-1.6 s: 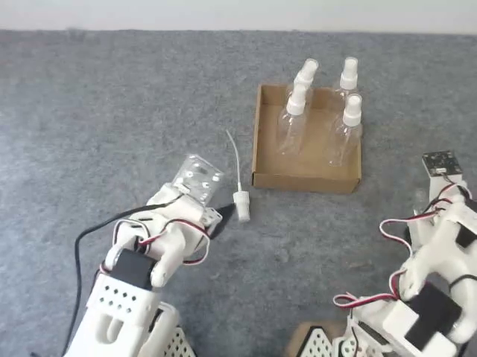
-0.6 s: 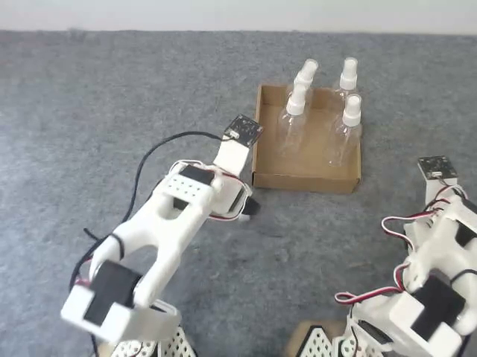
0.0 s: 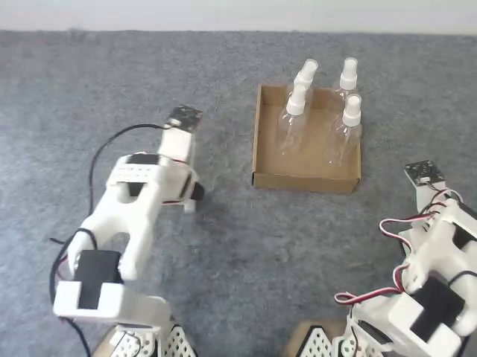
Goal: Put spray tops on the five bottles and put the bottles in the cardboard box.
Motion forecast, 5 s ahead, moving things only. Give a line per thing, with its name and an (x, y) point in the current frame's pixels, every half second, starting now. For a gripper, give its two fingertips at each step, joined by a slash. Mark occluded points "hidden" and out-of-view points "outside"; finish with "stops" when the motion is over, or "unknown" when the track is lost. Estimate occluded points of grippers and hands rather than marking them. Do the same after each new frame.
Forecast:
white spray top with dip tube: (190, 181) (182, 182) (174, 182) (167, 183) (167, 183) (161, 184) (154, 186) (151, 185) (150, 187) (156, 194) (165, 195)
left gripper: (174, 193)/(201, 196) (169, 183)/(189, 185) (163, 173)/(177, 174) (152, 167)/(160, 168) (156, 166)/(164, 167) (154, 165)/(163, 166) (144, 169)/(157, 171) (152, 173)/(173, 178) (158, 179)/(185, 185) (162, 185)/(179, 189) (171, 176)/(183, 178)

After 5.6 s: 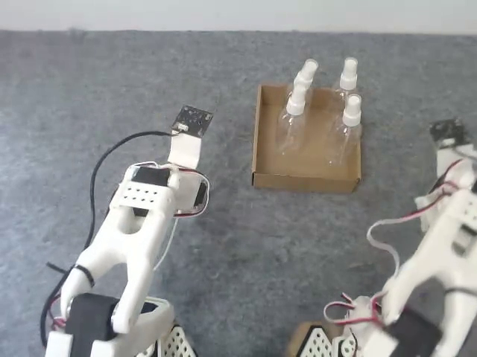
white spray top with dip tube: (176, 223) (176, 223) (176, 223) (176, 223) (176, 223) (167, 210) (146, 176) (134, 148) (140, 144) (150, 145) (160, 148)
clear plastic bottle: hidden hidden hidden hidden hidden hidden hidden (219, 222) (215, 215) stops
left gripper: (183, 196)/(195, 199) (183, 196)/(195, 199) (183, 196)/(195, 199) (183, 196)/(195, 199) (182, 195)/(194, 198) (170, 176)/(183, 178) (138, 137)/(156, 137) (116, 121)/(136, 118) (110, 123)/(131, 117) (120, 125)/(141, 119) (132, 127)/(154, 121)
right gripper: (426, 205)/(450, 216) (414, 222)/(441, 232) (411, 221)/(439, 231) (410, 212)/(436, 223) (404, 198)/(426, 206) (340, 178)/(364, 176) (241, 203)/(265, 188) (207, 229)/(230, 210) (198, 220)/(221, 200) (196, 218)/(219, 196) (196, 218)/(218, 193)

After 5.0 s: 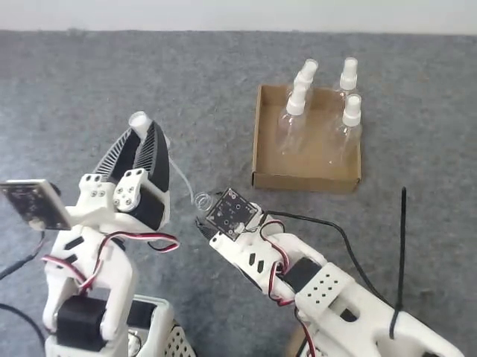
white spray top with dip tube: (160, 148) (170, 155) (179, 162) (190, 168) (202, 173) (215, 178) (217, 178) (218, 178) (219, 179) (219, 178) (223, 176)
clear plastic bottle: (213, 213) (216, 211) (218, 209) (221, 206) (223, 202) (224, 199) (224, 199) (224, 199) (225, 198) (225, 198) (228, 197)
left gripper: (132, 127)/(154, 121) (144, 131)/(164, 127) (156, 136)/(175, 133) (169, 140)/(187, 139) (185, 146)/(203, 147) (200, 152)/(219, 155) (189, 146)/(215, 148) (168, 135)/(206, 137) (170, 139)/(203, 141) (170, 141)/(198, 143) (171, 142)/(195, 144)
right gripper: (196, 218)/(218, 193) (198, 215)/(221, 191) (201, 213)/(223, 189) (203, 209)/(226, 185) (203, 202)/(225, 179) (203, 195)/(224, 173) (202, 193)/(226, 171) (201, 190)/(227, 170) (202, 190)/(227, 170) (203, 189)/(228, 170) (208, 190)/(233, 171)

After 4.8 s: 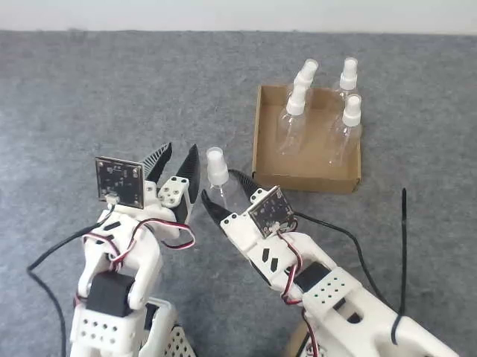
white spray top with dip tube: (220, 178) (227, 173) (227, 173) (229, 167) (243, 140) (258, 123) (237, 133) (268, 134) (313, 118) (317, 110) (313, 125)
clear plastic bottle: (225, 198) (233, 195) (233, 195) (235, 190) (249, 164) (261, 148) (239, 158) (266, 157) (304, 136) (311, 128) (307, 143)
left gripper: (171, 142)/(195, 144) (171, 142)/(195, 144) (172, 144)/(196, 145) (172, 147)/(200, 152) (180, 166)/(226, 183) (201, 179)/(255, 213) (199, 177)/(252, 216) (200, 176)/(254, 211) (191, 172)/(232, 193) (174, 166)/(178, 167) (174, 166)/(178, 167)
right gripper: (203, 189)/(228, 170) (214, 190)/(240, 173) (214, 190)/(240, 173) (216, 185)/(243, 169) (229, 161)/(258, 147) (241, 143)/(275, 132) (218, 157)/(255, 143) (245, 152)/(281, 142) (285, 125)/(320, 121) (296, 118)/(328, 115) (293, 130)/(323, 127)

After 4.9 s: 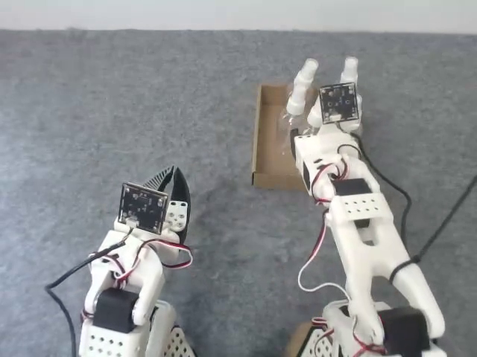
white spray top with dip tube: (313, 124) (311, 129) (310, 131) (310, 131) hidden hidden (324, 144) stops
clear plastic bottle: (307, 142) (305, 146) (305, 147) (305, 147) hidden hidden hidden hidden (320, 160) stops
clear bottle with white spray top: (346, 132) (346, 132) (346, 132) (346, 130) (349, 124) (351, 121) stops
left gripper: (174, 166)/(178, 167) (174, 166)/(178, 167) (174, 166)/(178, 167) (174, 166)/(178, 167) (174, 166)/(178, 167) (174, 166)/(178, 167) (174, 166)/(178, 167) (173, 166)/(177, 167) (171, 166)/(176, 167) (116, 167)/(119, 167) (130, 191)/(134, 191)
right gripper: (293, 129)/(323, 126) (291, 135)/(321, 130) (291, 137)/(321, 132) (291, 137)/(324, 133) (294, 137)/(339, 134) (296, 136)/(346, 134) (300, 128)/(350, 127) (307, 133)/(358, 133) (320, 166)/(370, 167) (352, 195)/(375, 195) (359, 209)/(368, 209)

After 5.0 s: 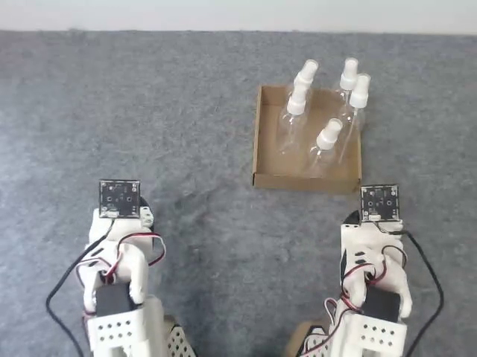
left gripper: (130, 191)/(134, 191) (140, 209)/(144, 210) (126, 217)/(130, 217) stops
right gripper: (359, 209)/(368, 209) (359, 229)/(365, 229) stops

